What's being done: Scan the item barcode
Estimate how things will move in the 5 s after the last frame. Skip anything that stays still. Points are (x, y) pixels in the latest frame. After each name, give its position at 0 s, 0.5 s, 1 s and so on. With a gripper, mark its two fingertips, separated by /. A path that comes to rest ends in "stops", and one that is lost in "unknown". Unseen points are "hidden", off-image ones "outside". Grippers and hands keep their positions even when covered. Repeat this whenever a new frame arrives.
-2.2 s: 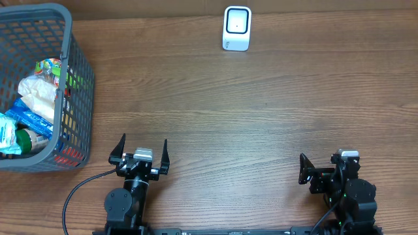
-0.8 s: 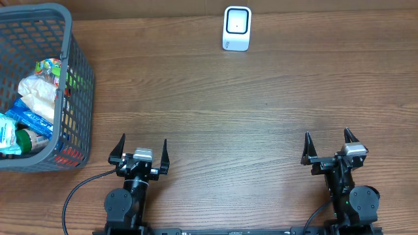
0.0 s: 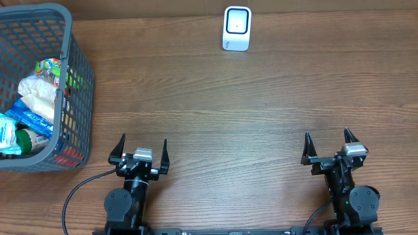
robot's left gripper: (126, 136)/(162, 140) (126, 136)/(162, 140) (121, 135)/(158, 137) (113, 108)/(155, 115) (101, 61)/(147, 68) (106, 44)/(149, 49) (40, 59)/(85, 45) outside/(23, 62) (20, 122)/(43, 101) (32, 124)/(43, 114) (44, 130)/(51, 125)

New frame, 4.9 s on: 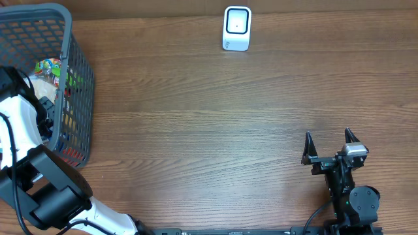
robot's left gripper: (43, 131)/(52, 124) (49, 131)/(49, 131) (16, 98)/(16, 98) (8, 80)/(21, 70) (19, 118)/(36, 102) (43, 129)/(55, 119) (53, 129)/(53, 128) (42, 119)/(42, 119) (27, 120)/(43, 105) (59, 136)/(67, 129) (60, 130)/(61, 129)

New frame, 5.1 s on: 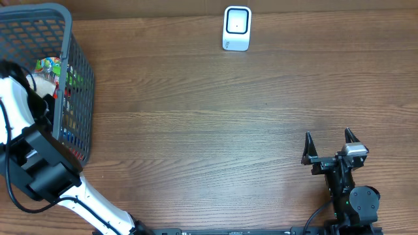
blue Oreo pack: hidden (33, 93) (88, 67) (130, 73) (148, 96) (144, 98) stops
robot's left gripper: (57, 127)/(58, 126) (18, 76)/(19, 76) (89, 31)/(90, 31) (128, 56)/(129, 56) (146, 84)/(149, 84) (141, 90)/(155, 89) (114, 29)/(135, 26) (11, 37)/(39, 24) outside/(4, 84) (30, 117)/(48, 99) (32, 108)/(53, 93)

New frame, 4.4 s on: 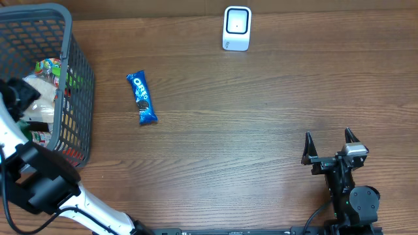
robot's left gripper: (21, 117)/(38, 100) (33, 108)/(55, 93) (39, 117)/(57, 105) (48, 120)/(59, 113) (53, 116)/(53, 116) (36, 93)/(36, 93) (29, 68)/(29, 68) (10, 69)/(27, 57) (45, 111)/(67, 95) (67, 116)/(70, 114) (42, 84)/(46, 81)

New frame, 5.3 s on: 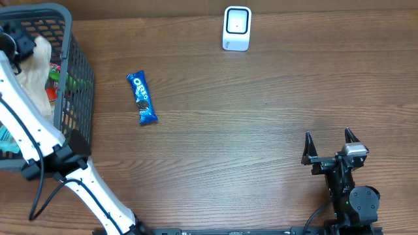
cream plastic pouch: (33, 77) (54, 51) (125, 70) (160, 90) (167, 101) stops
robot's left gripper: (20, 53)/(24, 49) (50, 15)/(56, 13) (142, 38)/(148, 38) (167, 68)/(172, 68) (176, 80)/(187, 79) (171, 61)/(187, 60) (58, 31)/(90, 21) outside/(12, 57) (5, 67)/(29, 47) (30, 81)/(50, 64) (34, 73)/(54, 57)

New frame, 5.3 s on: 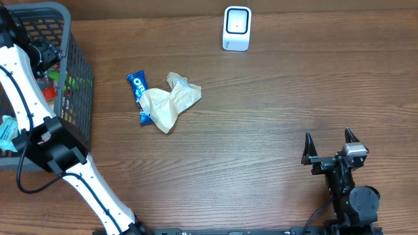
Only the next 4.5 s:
grey plastic basket: (43, 86) (39, 80) (39, 79) (41, 79) (44, 79) stops
robot's left gripper: (40, 74)/(59, 59) (57, 92)/(72, 80) (61, 103)/(74, 93) (60, 101)/(71, 93) (26, 93)/(45, 80) (28, 97)/(44, 84) (25, 98)/(41, 85) (15, 115)/(52, 80) (19, 112)/(56, 79) (12, 109)/(47, 77)

